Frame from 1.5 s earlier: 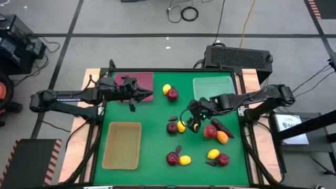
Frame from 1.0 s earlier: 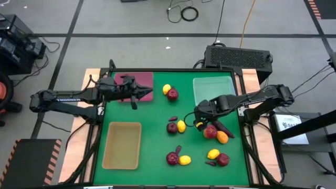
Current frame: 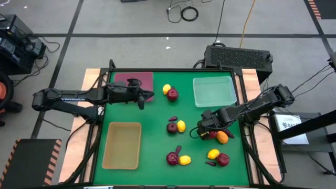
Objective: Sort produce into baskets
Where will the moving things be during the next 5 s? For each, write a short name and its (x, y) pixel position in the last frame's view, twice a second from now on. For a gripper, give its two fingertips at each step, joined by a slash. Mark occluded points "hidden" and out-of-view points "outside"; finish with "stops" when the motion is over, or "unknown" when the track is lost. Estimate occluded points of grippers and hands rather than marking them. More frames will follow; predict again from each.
red-yellow apple: (210, 132) (210, 132) (210, 132) (210, 134) (209, 136) (209, 136) (209, 135) (209, 134) (207, 128) (208, 111) hidden
robot's left gripper: (154, 94)/(155, 95) (157, 97)/(160, 102) stops
robot's right gripper: (205, 132)/(214, 126) (205, 133)/(213, 126) (205, 134)/(214, 127) (204, 133)/(213, 127) (203, 135)/(212, 130) (207, 138)/(215, 134) (209, 136)/(213, 134) (211, 135)/(213, 135) (211, 133)/(211, 133) (211, 103)/(211, 103) (214, 85)/(214, 84)

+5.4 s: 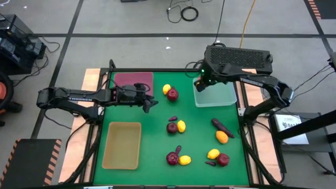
red-yellow apple: (203, 84) (204, 86) (208, 87) stops
dark red onion: (173, 94) (173, 94) (173, 94) (173, 94) (172, 94) (172, 94) (172, 94) (184, 89) (210, 79) (222, 83) (224, 85)
robot's right gripper: (205, 81)/(205, 81) (203, 82)/(204, 81) (192, 80)/(196, 77) (173, 91)/(178, 84) (170, 97)/(174, 86) (169, 100)/(173, 89) (169, 99)/(173, 90) (182, 92)/(187, 82) (208, 81)/(218, 74) (217, 84)/(226, 79) (218, 86)/(229, 80)

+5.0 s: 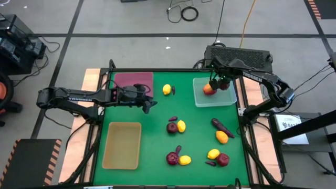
dark red onion: (172, 128) (172, 128) (172, 128) (172, 128) (172, 128) (172, 128) (172, 128) (178, 122) (191, 107) (205, 92) (219, 96)
robot's right gripper: (218, 86)/(229, 80) (216, 83)/(227, 78) (195, 91)/(205, 85) (180, 117)/(181, 104) (175, 130)/(173, 117) (171, 135)/(168, 122) (171, 136)/(168, 124) (171, 134)/(169, 125) (177, 119)/(176, 109) (205, 96)/(210, 88) (216, 98)/(224, 93)

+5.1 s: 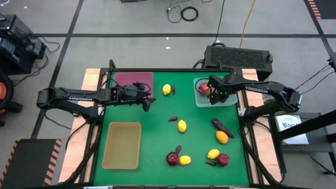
robot's right gripper: (218, 98)/(225, 94) (220, 96)/(230, 92) (217, 93)/(228, 89) (196, 100)/(205, 96) (200, 127)/(210, 125) (211, 151)/(223, 151) (221, 160)/(233, 158) (221, 161)/(231, 155) (218, 163)/(228, 156) (219, 162)/(228, 156) (217, 147)/(226, 143)

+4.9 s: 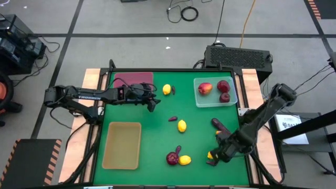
dark red onion: hidden (221, 104) (215, 96) (212, 92) (213, 92) stops
robot's left gripper: (156, 96)/(161, 101) (156, 96)/(161, 101) (157, 97)/(161, 101) (157, 100)/(161, 104) (157, 101)/(161, 104) (157, 102)/(161, 106) (155, 103)/(159, 109) (155, 106)/(158, 113) stops
robot's right gripper: (219, 156)/(227, 152) (216, 103)/(225, 101) (212, 93)/(220, 89) (211, 96)/(220, 90) (208, 91)/(217, 84) (188, 114)/(192, 105) (180, 148)/(177, 135) (174, 167)/(167, 154) (175, 165)/(169, 153) (175, 166)/(169, 153) (173, 166)/(167, 154)

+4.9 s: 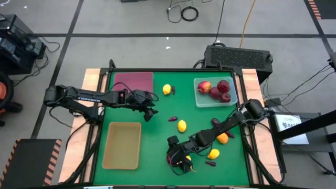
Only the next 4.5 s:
dark red onion: (172, 159) (173, 158) (177, 147) (188, 125) (199, 102) (203, 95) stops
robot's left gripper: (155, 106)/(158, 112) (155, 106)/(158, 112) (155, 106)/(158, 112) (154, 103)/(158, 109) (153, 101)/(158, 106) (153, 100)/(158, 104) (153, 100)/(158, 104) (153, 100)/(158, 105) (154, 97)/(159, 102) (155, 97)/(160, 101)
robot's right gripper: (173, 166)/(167, 154) (172, 164)/(167, 153) (177, 155)/(172, 144) (187, 121)/(184, 111) (202, 96)/(206, 88) (201, 95)/(207, 87) (201, 94)/(208, 86) (197, 110)/(204, 102) (212, 121)/(221, 113) (211, 125)/(220, 119)

